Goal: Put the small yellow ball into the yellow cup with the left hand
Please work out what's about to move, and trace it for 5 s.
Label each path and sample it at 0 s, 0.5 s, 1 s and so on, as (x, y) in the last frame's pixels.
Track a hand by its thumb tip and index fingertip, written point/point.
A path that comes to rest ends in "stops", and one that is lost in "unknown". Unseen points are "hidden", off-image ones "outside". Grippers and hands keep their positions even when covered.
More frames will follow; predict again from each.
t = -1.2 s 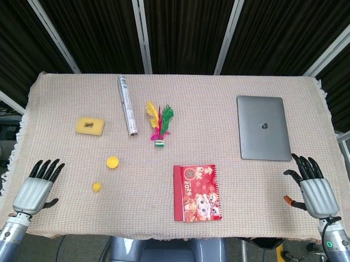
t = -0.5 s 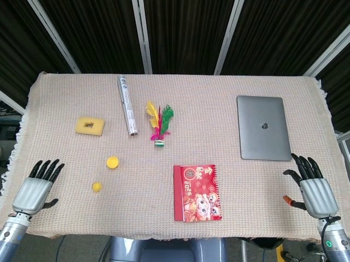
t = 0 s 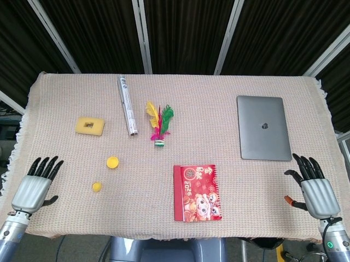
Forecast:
small yellow ball: (97, 187) (97, 187) (97, 187) (97, 187) (97, 187) (97, 187) (97, 187) (97, 187) (97, 185) (97, 181) (98, 172)
left robot hand: (57, 196)/(63, 161) (66, 184)/(73, 156) (85, 188)/(95, 163) (90, 192)/(98, 173) (91, 192)/(97, 178) (94, 192)/(100, 178) (96, 192)/(102, 179) (97, 192)/(102, 181) (98, 191)/(102, 180) (97, 187)/(102, 176) (99, 177)/(103, 166)

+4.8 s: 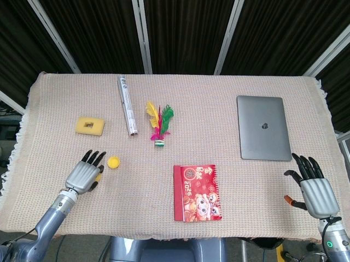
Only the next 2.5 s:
small yellow ball: (96, 177) (100, 164) (110, 163) (113, 162) stops
left robot hand: (97, 182)/(101, 171) (101, 169)/(105, 158) (110, 168)/(114, 158) (112, 168)/(117, 156) (106, 168)/(115, 148) (81, 179)/(91, 152)

